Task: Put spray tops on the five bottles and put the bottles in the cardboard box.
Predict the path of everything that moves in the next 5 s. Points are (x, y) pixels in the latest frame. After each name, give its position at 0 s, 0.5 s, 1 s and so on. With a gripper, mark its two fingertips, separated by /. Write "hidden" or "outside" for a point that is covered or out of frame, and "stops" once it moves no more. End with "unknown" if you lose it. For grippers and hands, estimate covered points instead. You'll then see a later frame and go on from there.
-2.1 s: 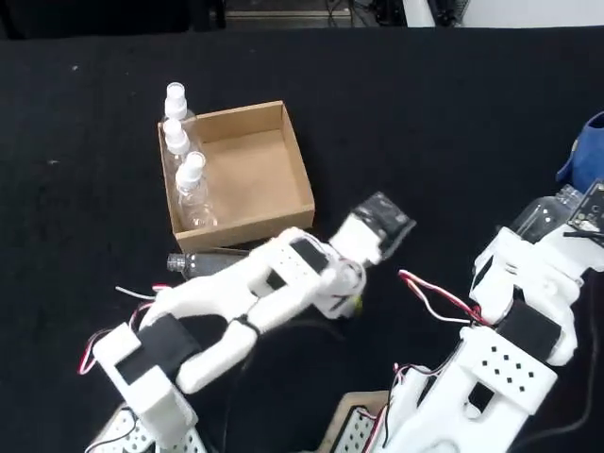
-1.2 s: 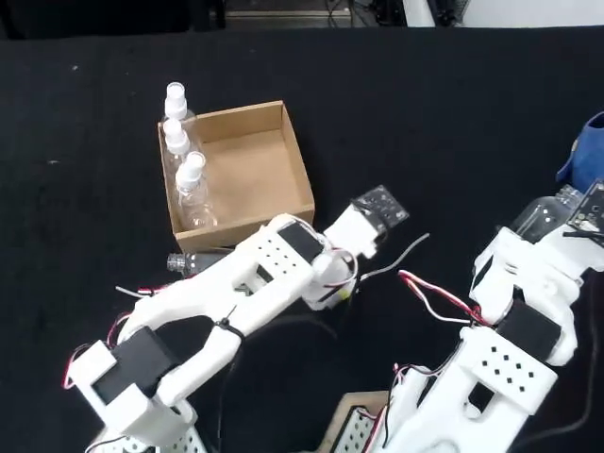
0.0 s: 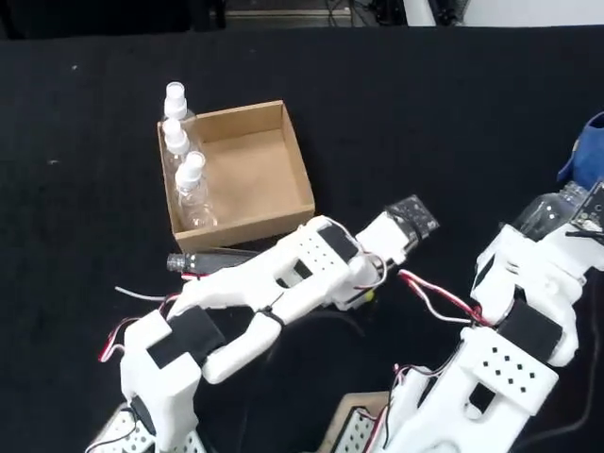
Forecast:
clear plastic bottle: (543, 220) (538, 223) (527, 216) (520, 219) stops
left gripper: (342, 285)/(359, 302) (337, 287)/(354, 305) (318, 294)/(333, 313) (315, 293)/(330, 310) (314, 292)/(330, 309) (313, 293)/(330, 311) (311, 294)/(329, 313) (309, 300)/(327, 324) (310, 300)/(329, 325) stops
right gripper: (526, 213)/(554, 238) (521, 216)/(549, 241) (509, 210)/(539, 234) (502, 213)/(532, 236) stops

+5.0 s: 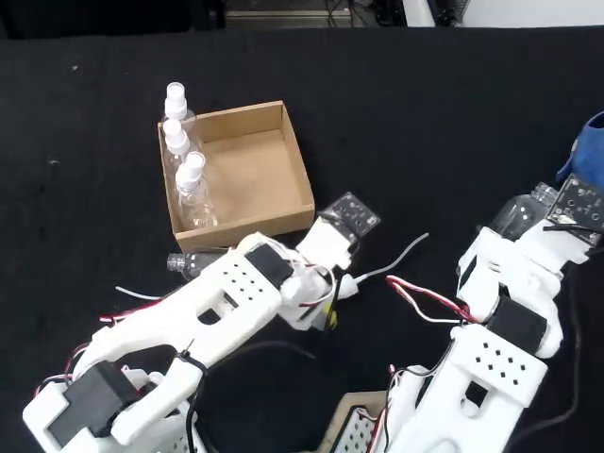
clear plastic bottle: (517, 221) (517, 221) (517, 220) (516, 216) (515, 213) (372, 238) (209, 271) (123, 299) (104, 294) (105, 304) (102, 311)
white spray top with tube: (372, 269) (372, 269) (370, 268) (365, 265) (360, 263) stops
left gripper: (311, 298)/(332, 324) (326, 286)/(350, 308) (323, 277)/(347, 299) (295, 265)/(318, 285) (267, 253)/(289, 272) (134, 230)/(162, 243) (8, 210)/(42, 217) outside outside (12, 260)/(32, 278) (65, 284)/(96, 273)
right gripper: (499, 215)/(529, 238) (499, 215)/(529, 238) (499, 214)/(529, 237) (498, 211)/(529, 234) (497, 208)/(529, 231) (356, 244)/(388, 242) (196, 289)/(227, 260) (113, 318)/(143, 288) (97, 316)/(128, 289) (111, 323)/(145, 291) (173, 327)/(200, 290)

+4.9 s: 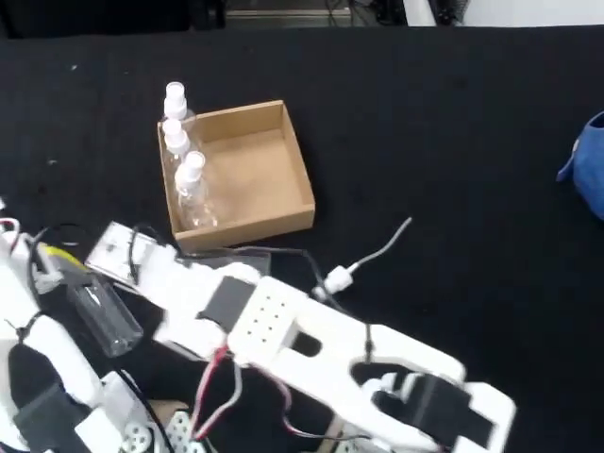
clear plastic bottle: (102, 311) (104, 310) (107, 309) (90, 321) (36, 345) (39, 342) (34, 344) (27, 347) (20, 350) hidden hidden
left gripper: (62, 281)/(91, 271) (77, 293)/(115, 280) (87, 296)/(126, 283) (71, 307)/(114, 301) (23, 333)/(67, 339) (23, 340)/(71, 352) (17, 342)/(65, 354) (9, 343)/(56, 353) (2, 344)/(47, 351) (0, 305)/(30, 310) (43, 256)/(68, 261)
right gripper: (153, 332)/(179, 294) (251, 307)/(283, 272) (310, 291)/(347, 264) (313, 292)/(351, 264) (316, 297)/(352, 268) (318, 298)/(352, 270) (320, 296)/(350, 271) (323, 294)/(347, 273) (325, 292)/(344, 275) (344, 230)/(363, 217) (365, 151)/(391, 142)

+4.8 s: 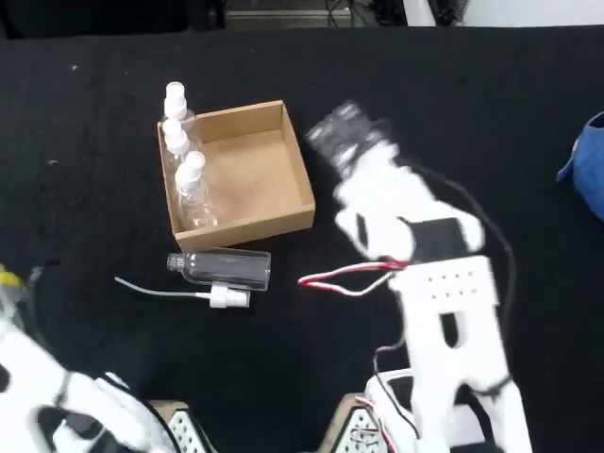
clear plastic bottle: hidden hidden (258, 153) (275, 169) (282, 177) (281, 176) (281, 176) (281, 176) (281, 176) (281, 178) (288, 187)
white spray top with tube: hidden hidden (408, 40) (342, 36) (300, 43) (287, 55) (286, 55) (287, 57) (278, 77) (270, 121) (288, 150)
left gripper: (0, 276)/(19, 278) (107, 226)/(142, 235) (214, 177)/(264, 192) (253, 178)/(303, 196) (261, 182)/(311, 200) (261, 179)/(311, 198) (261, 179)/(311, 198) (261, 179)/(311, 198) (263, 179)/(312, 199) (262, 180)/(311, 202) (266, 185)/(315, 209)
right gripper: (359, 184)/(377, 174) (375, 100)/(410, 95) (391, 17)/(443, 16) (328, 0)/(377, 0) (282, 7)/(328, 5) (265, 15)/(309, 11) (264, 13)/(308, 10) (265, 18)/(310, 15) (254, 45)/(297, 38) (238, 96)/(288, 76) (251, 131)/(312, 106)

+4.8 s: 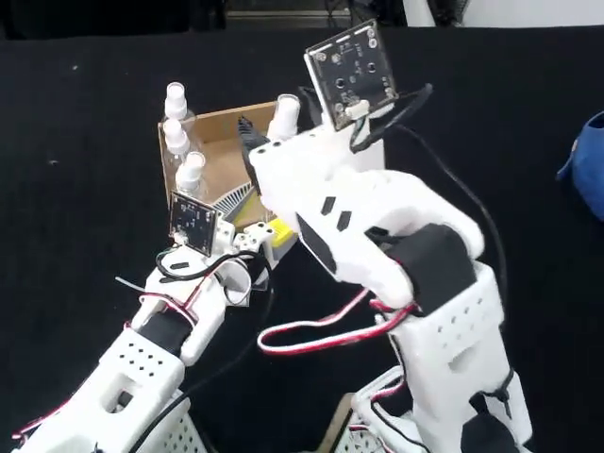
clear plastic bottle: (281, 181) (297, 196) (313, 211) (328, 226) (331, 232) (339, 241) (341, 247) (343, 248) (344, 251) (342, 250) (337, 248)
white spray top with tube: (279, 143) (300, 160) (321, 176) (342, 192) (350, 200) (364, 207) (370, 212) (372, 213) (375, 217) (372, 216) (366, 213)
left gripper: (260, 181)/(309, 204) (276, 192)/(324, 217) (292, 202)/(339, 231) (308, 212)/(354, 244) (312, 217)/(356, 252) (319, 226)/(360, 264) (321, 234)/(360, 272) (322, 235)/(362, 273) (327, 236)/(365, 275) (325, 235)/(364, 274) (321, 233)/(360, 270)
right gripper: (242, 117)/(304, 91) (265, 152)/(324, 128) (288, 186)/(344, 166) (311, 221)/(363, 204) (313, 219)/(371, 203) (321, 228)/(381, 211) (322, 234)/(383, 220) (324, 236)/(384, 221) (326, 243)/(386, 224) (324, 242)/(375, 221) (323, 248)/(376, 226)

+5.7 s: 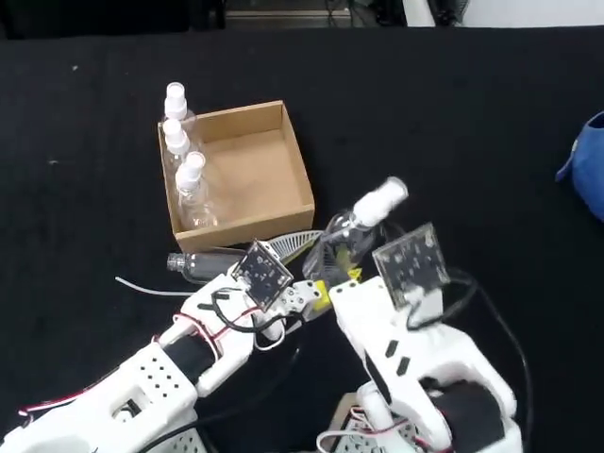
clear plastic bottle: (338, 249) (327, 237) (329, 236) (327, 231) (328, 233) (331, 234) (333, 236) (335, 239) (335, 241) (332, 238) (327, 233)
white spray top with tube: (366, 212) (353, 202) (353, 202) (349, 197) (349, 199) (351, 201) (353, 204) (354, 207) (352, 210) (345, 208) (337, 206)
left gripper: (324, 231)/(361, 269) (313, 224)/(355, 259) (313, 222)/(355, 257) (311, 217)/(354, 252) (312, 218)/(355, 253) (314, 220)/(357, 255) (316, 222)/(358, 258) (318, 224)/(360, 260) (319, 225)/(360, 261) (315, 222)/(357, 257) (310, 219)/(353, 253)
right gripper: (322, 243)/(383, 223) (315, 233)/(359, 211) (318, 239)/(365, 215) (309, 229)/(353, 208) (310, 230)/(354, 209) (313, 231)/(357, 210) (316, 232)/(360, 211) (318, 234)/(362, 213) (317, 238)/(359, 215) stops

